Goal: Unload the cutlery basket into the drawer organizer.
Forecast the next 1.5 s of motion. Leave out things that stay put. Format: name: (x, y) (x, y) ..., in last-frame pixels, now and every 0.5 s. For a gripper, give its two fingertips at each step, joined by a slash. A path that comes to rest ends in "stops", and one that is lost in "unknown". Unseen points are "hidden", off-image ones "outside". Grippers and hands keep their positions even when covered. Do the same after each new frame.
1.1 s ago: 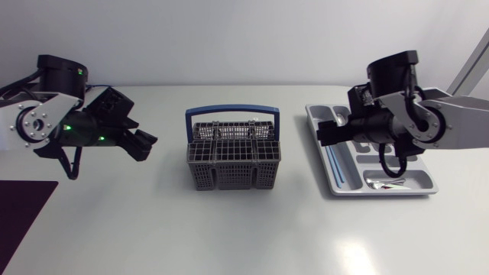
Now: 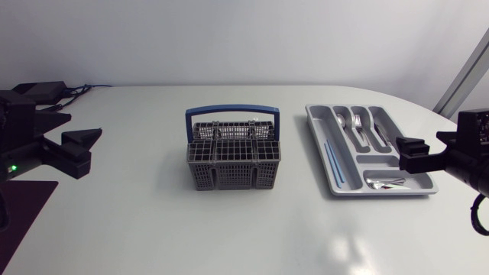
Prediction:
robot's left gripper: (75, 122)/(114, 142) (59, 130)/(103, 150) (59, 154)/(104, 165) (65, 172)/(107, 175)
robot's right gripper: (393, 141)/(436, 136) (399, 149)/(445, 145) (392, 162)/(438, 159) (384, 171)/(428, 170)

